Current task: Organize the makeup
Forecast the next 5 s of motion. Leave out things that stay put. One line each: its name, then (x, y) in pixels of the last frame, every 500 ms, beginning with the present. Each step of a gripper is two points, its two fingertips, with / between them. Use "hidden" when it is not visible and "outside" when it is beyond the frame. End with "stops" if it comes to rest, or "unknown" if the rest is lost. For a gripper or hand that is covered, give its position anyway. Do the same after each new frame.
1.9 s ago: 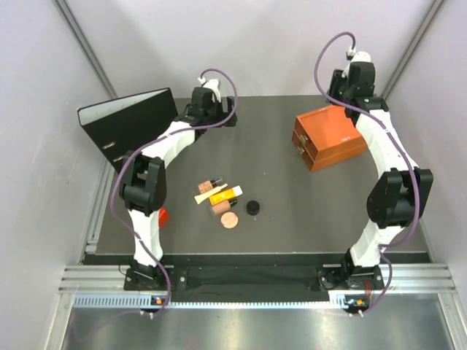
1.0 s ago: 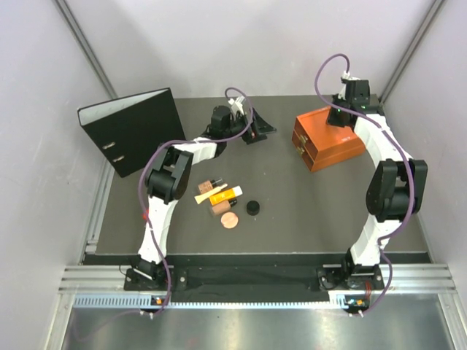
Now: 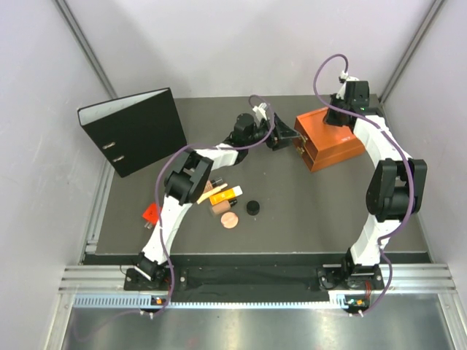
clear plastic drawer: (325, 136) (325, 136) (325, 136) (323, 136) (309, 140) (301, 142) (298, 143) stops
robot's left gripper: (294, 143)/(300, 135) (301, 144)/(309, 137) (303, 142)/(307, 139) (301, 143)/(304, 140) (283, 149)/(287, 146) (274, 151)/(278, 149) (271, 150)/(274, 150) (262, 152)/(275, 150) (242, 147)/(260, 151) (204, 168)/(224, 180) (196, 177)/(209, 186)

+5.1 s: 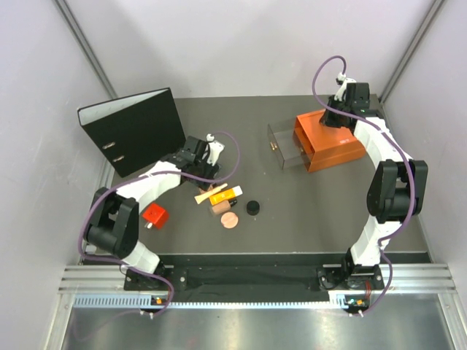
square foundation bottle: (209, 185) (209, 184) (217, 172) (230, 154) (272, 127) (293, 140) (298, 151) stops
robot's left gripper: (196, 178)/(209, 186) (203, 184)/(209, 188) (212, 172)/(219, 176) (223, 158)/(230, 160) (259, 122)/(266, 124) (294, 135)/(295, 135) (292, 133)/(299, 136) (273, 123)/(287, 131) (217, 154)/(237, 163) (208, 179)/(224, 185) (212, 187)/(224, 192)

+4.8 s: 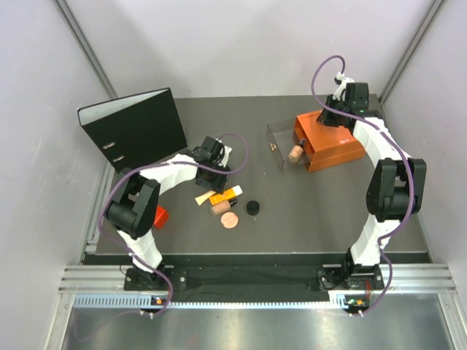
slim beige tube: (210, 193) (212, 193) (216, 182) (233, 143) (268, 125) (290, 131) (290, 141) (289, 146) stops
robot's left gripper: (210, 188)/(223, 193) (221, 182)/(225, 184) (221, 178)/(222, 179) (238, 125)/(240, 126) (270, 103)/(271, 103) (291, 111)/(292, 111) (287, 115)/(293, 112) (264, 118)/(275, 121) (231, 159)/(246, 170) (232, 178)/(246, 189) (239, 182)/(249, 191)

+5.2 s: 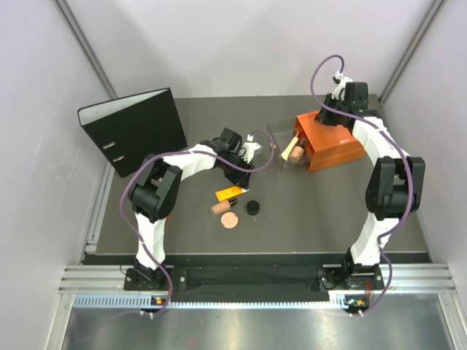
orange tube with white cap: (232, 192) (234, 195) (234, 196) (234, 196) (234, 196) (234, 195) (240, 188) (238, 174) (251, 143) (268, 139) (286, 137)
robot's left gripper: (243, 185)/(248, 189) (244, 189)/(245, 189) (232, 178)/(245, 189) (226, 176)/(237, 191) (237, 186)/(242, 204) (237, 192)/(242, 207) (244, 189)/(245, 191) (241, 171)/(242, 173) (255, 136)/(256, 138) (283, 128)/(284, 131) (301, 131)/(302, 134)

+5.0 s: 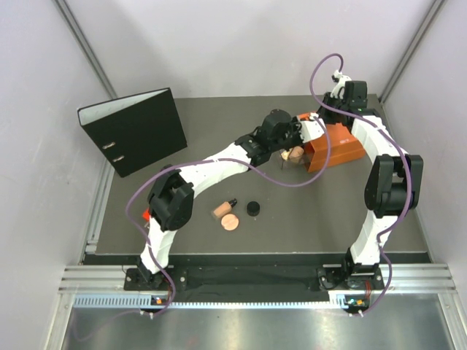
foundation bottle with black pump: (224, 209) (224, 209) (224, 209) (224, 209) (224, 209) (224, 209) (225, 210) (232, 192) (233, 184) stops
round peach powder puff: (230, 222) (230, 222) (230, 222) (230, 222) (230, 222) (230, 222) (230, 221) (239, 202) (238, 192) (240, 191) (243, 190)
robot's left gripper: (301, 130)/(302, 133) (286, 114)/(298, 137) (259, 107)/(275, 128) (231, 155)/(248, 173) (222, 188)/(239, 203) (218, 204)/(232, 217) (222, 211)/(227, 216) (229, 190)/(235, 196) (228, 182)/(236, 189) (227, 179)/(237, 188) (231, 175)/(242, 184)

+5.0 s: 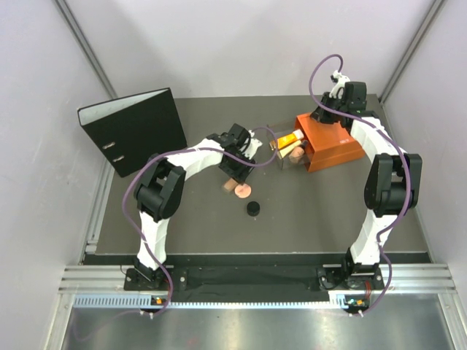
foundation bottle with black pump: (232, 183) (231, 181) (230, 174) (244, 147) (275, 117) (291, 125) (288, 137) (283, 144) stops
robot's left gripper: (232, 175)/(243, 184) (231, 174)/(237, 177) (229, 172)/(235, 175) (246, 135)/(253, 138) (274, 105)/(280, 105) (294, 123)/(300, 122) (284, 123)/(291, 122) (279, 126)/(293, 124) (253, 117)/(267, 118) (235, 151)/(251, 164) (256, 136)/(269, 153)

